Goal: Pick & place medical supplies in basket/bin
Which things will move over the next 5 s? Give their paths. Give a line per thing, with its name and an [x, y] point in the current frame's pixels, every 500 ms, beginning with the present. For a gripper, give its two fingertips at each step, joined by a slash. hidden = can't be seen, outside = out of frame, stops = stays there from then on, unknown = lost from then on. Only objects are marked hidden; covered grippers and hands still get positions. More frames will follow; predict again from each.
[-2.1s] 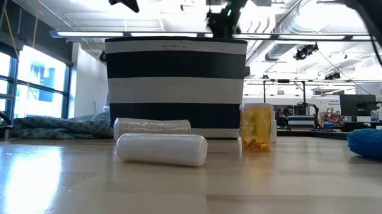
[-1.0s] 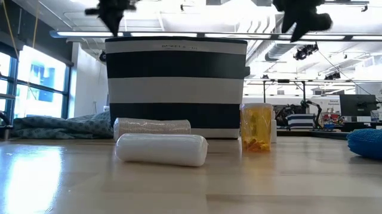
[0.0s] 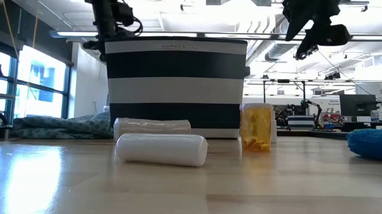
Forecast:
robot's left gripper: [113, 67]/[116, 66] [123, 73]/[125, 72] [129, 73]/[131, 73] [127, 70]/[129, 69] [128, 51]/[130, 50] [130, 35]/[132, 34] [128, 32]/[130, 31] [128, 32]/[131, 31] [132, 30]/[134, 28] [135, 24]/[137, 22] [135, 24]/[137, 22]
robot's right gripper: [288, 40]/[297, 53] [287, 41]/[297, 53] [284, 51]/[294, 61] [273, 85]/[285, 90] [259, 102]/[274, 106] [255, 112]/[271, 115] [258, 117]/[274, 119] [258, 117]/[273, 119] [259, 118]/[272, 119] [267, 126]/[279, 127] [267, 125]/[276, 126]

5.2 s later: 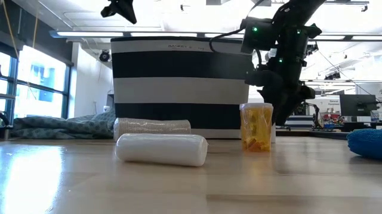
small white pill bottle: [266, 127] [265, 127] [266, 127] [266, 127] [266, 127] [266, 127] [266, 127] [267, 110] [237, 34] [208, 22] hidden
robot's right gripper: [269, 125]/[276, 127] [268, 114]/[271, 115] [270, 107]/[272, 108] [262, 93]/[272, 99] [261, 112]/[270, 114] [256, 123]/[266, 124] [257, 123]/[265, 125] [259, 109]/[265, 112] [237, 17]/[239, 31] [208, 3]/[212, 12] [197, 57]/[201, 60]

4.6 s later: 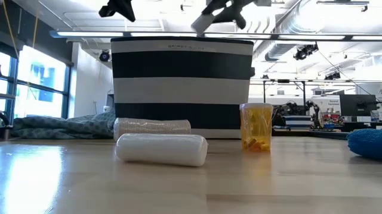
robot's left gripper: [133, 22]/[135, 20] [134, 21]/[136, 19] [149, 8]/[151, 5] outside outside outside stops
robot's right gripper: [203, 12]/[207, 19] [201, 68]/[205, 70] [206, 86]/[210, 87] [208, 94]/[212, 94] [211, 95]/[215, 95] [210, 108]/[214, 108] [210, 109]/[214, 109] [207, 108]/[212, 108] [206, 107]/[211, 108] [204, 107]/[210, 108] [203, 99]/[210, 101]

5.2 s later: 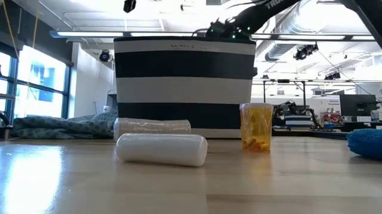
robot's left gripper: outside outside outside outside outside outside [111, 17]/[111, 13] [116, 54]/[118, 43] [142, 77]/[147, 70] [143, 105]/[145, 103] [141, 112]/[145, 116]
robot's right gripper: [202, 90]/[208, 92] [202, 62]/[209, 66] [208, 30]/[214, 38] [199, 1]/[206, 13] outside outside outside outside outside outside outside

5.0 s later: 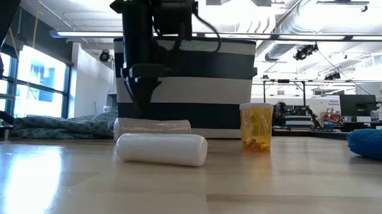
beige bandage roll: [152, 131] [152, 131] [151, 130] [166, 108] [189, 50] [187, 30] hidden hidden hidden hidden hidden
robot's left gripper: [141, 112]/[145, 116] [141, 125]/[145, 129] [139, 127]/[143, 131] [157, 103]/[157, 102] [183, 29]/[183, 27] [179, 25]/[180, 25] [176, 57]/[176, 57] [166, 68]/[166, 67] [160, 83]/[160, 80] [155, 84]/[157, 76] [157, 68]/[158, 63]
robot's right gripper: outside outside outside outside outside outside outside [244, 1]/[254, 9] outside/[257, 1] stops

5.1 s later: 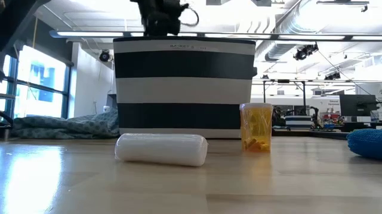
white gauze roll: [162, 149] [162, 149] [162, 149] [162, 149] [162, 149] [162, 149] [162, 149] [163, 149] [165, 144] [167, 102] [202, 2]
robot's left gripper: [161, 63]/[162, 59] [192, 19]/[193, 18] outside outside outside outside [155, 94]/[127, 76] [148, 139]/[115, 130] [151, 147]/[132, 145] [143, 104]/[140, 101] [194, 3]/[193, 0]
robot's right gripper: outside/[254, 1] outside outside outside outside outside outside outside outside outside outside

